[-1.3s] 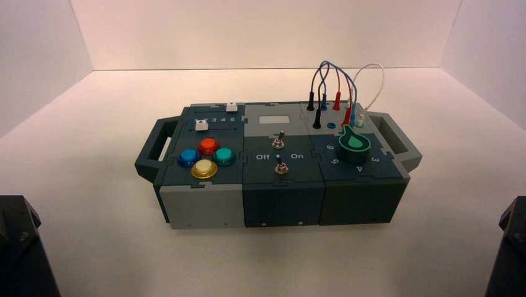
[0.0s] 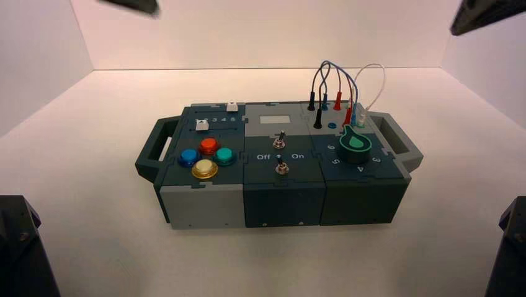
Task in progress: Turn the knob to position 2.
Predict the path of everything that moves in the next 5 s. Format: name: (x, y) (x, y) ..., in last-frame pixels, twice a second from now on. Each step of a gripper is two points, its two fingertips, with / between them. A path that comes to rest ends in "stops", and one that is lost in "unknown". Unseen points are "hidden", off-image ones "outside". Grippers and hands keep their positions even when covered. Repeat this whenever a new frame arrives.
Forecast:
left gripper: (154, 14)/(158, 13) (211, 55)/(216, 54) (265, 94)/(270, 93) (300, 119)/(305, 119) (315, 124)/(320, 124) (325, 132)/(330, 132) (332, 135)/(337, 134) (337, 136)/(342, 135) (340, 137)/(345, 136) (344, 136)/(349, 135) (349, 135)/(354, 135)
right gripper: (451, 32)/(455, 35) (437, 46)/(441, 49) (426, 56)/(431, 60) (433, 54)/(437, 58) (433, 53)/(438, 57) (433, 53)/(438, 57) (433, 53)/(438, 57) (433, 53)/(438, 57) (436, 53)/(441, 57) (441, 49)/(445, 53) (442, 45)/(447, 50)

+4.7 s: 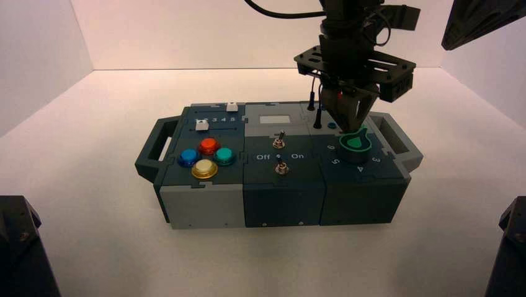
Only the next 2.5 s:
left gripper: (347, 135)/(352, 135) (351, 135)/(355, 135) (354, 135)/(359, 135) (354, 135)/(359, 135) (344, 135)/(348, 135) (326, 119)/(331, 119)

